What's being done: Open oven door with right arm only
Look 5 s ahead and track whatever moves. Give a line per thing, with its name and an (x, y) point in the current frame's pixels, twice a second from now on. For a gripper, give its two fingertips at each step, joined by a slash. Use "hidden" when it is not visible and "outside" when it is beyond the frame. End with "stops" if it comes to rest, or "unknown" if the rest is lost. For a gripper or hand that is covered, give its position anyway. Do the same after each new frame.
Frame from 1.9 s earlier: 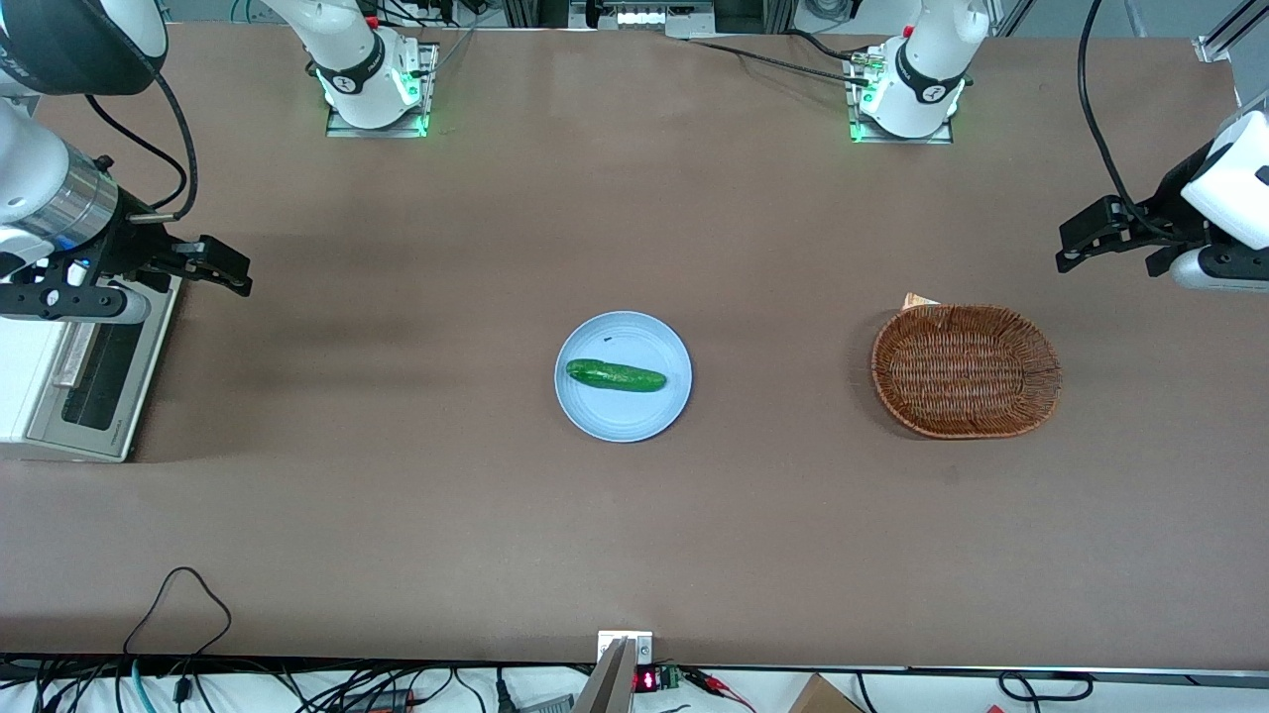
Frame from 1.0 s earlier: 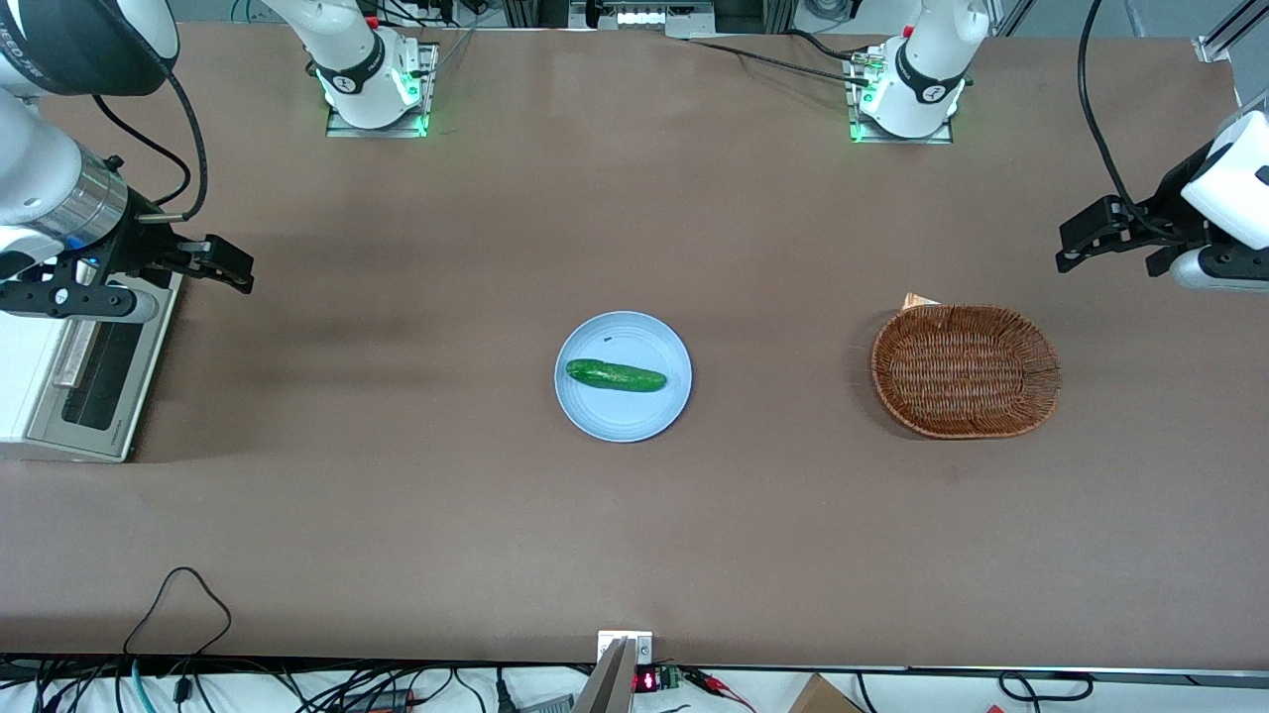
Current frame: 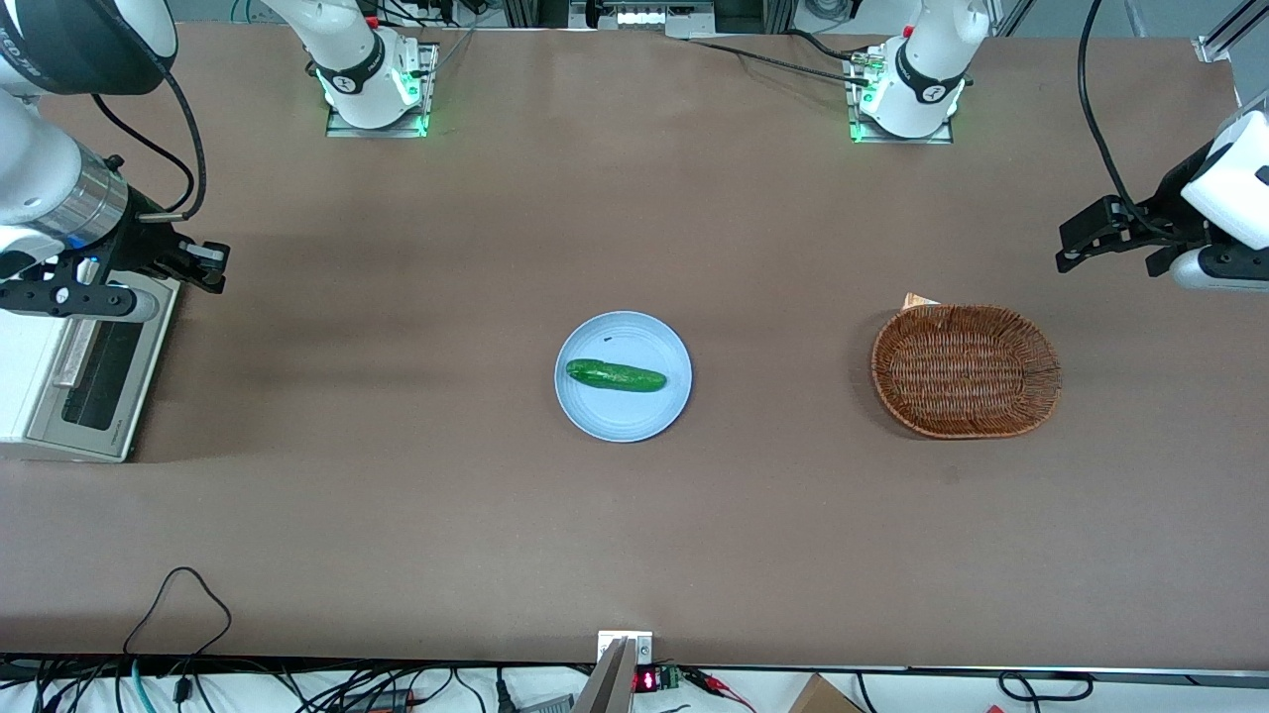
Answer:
oven door with glass window: (103, 366) (103, 366) (103, 366) (103, 366) (103, 366) (103, 366) (105, 366) (127, 368) (153, 369) (177, 371) (186, 374)
left gripper: (226, 255)/(220, 289) (219, 283)/(213, 304) (178, 311)/(174, 324) (118, 328)/(114, 340) (92, 333)/(88, 345) (91, 336)/(87, 348) (96, 338)/(92, 350) (135, 345)/(131, 357) (181, 353)/(177, 365) (223, 361)/(219, 373) (235, 364)/(231, 376)

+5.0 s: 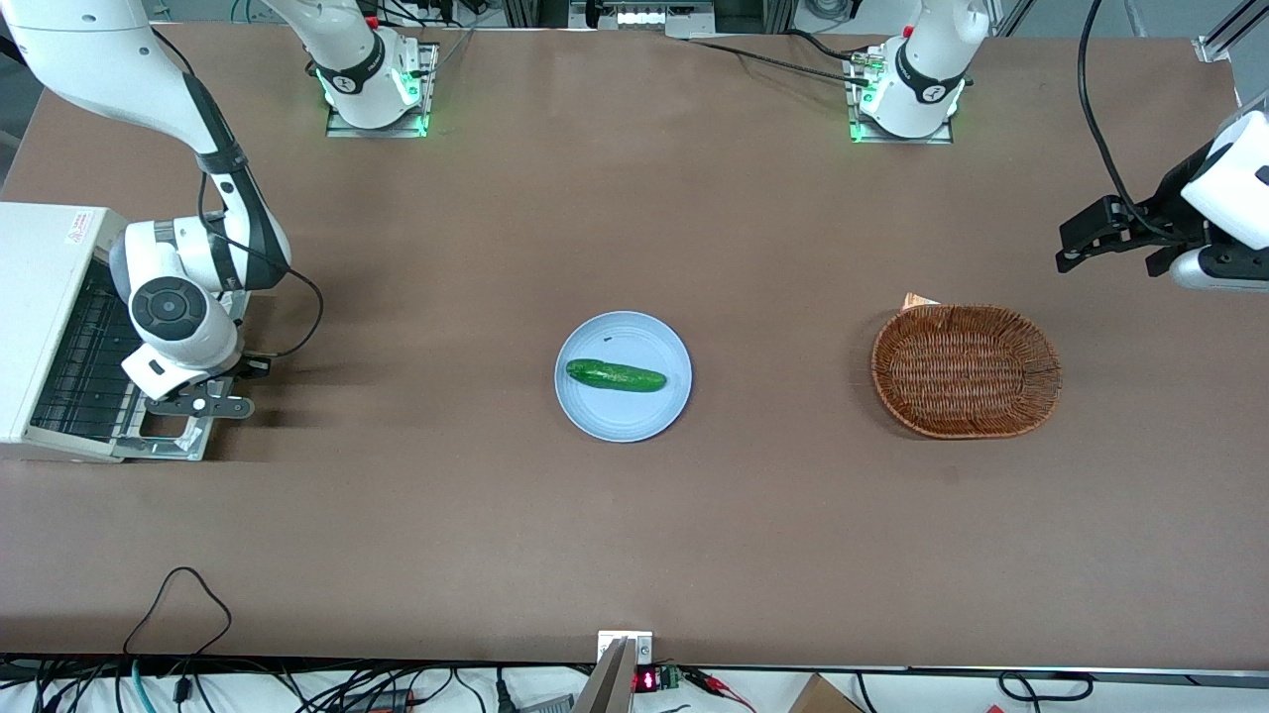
left gripper: (236, 364)/(232, 376) (248, 369)/(244, 381) (255, 371)/(251, 383) (277, 379)/(273, 391) (299, 386)/(295, 398) (292, 368)/(288, 381) (249, 317)/(245, 335) (216, 274)/(213, 299) (218, 262)/(217, 291) (218, 249)/(220, 283) (218, 248)/(220, 283)

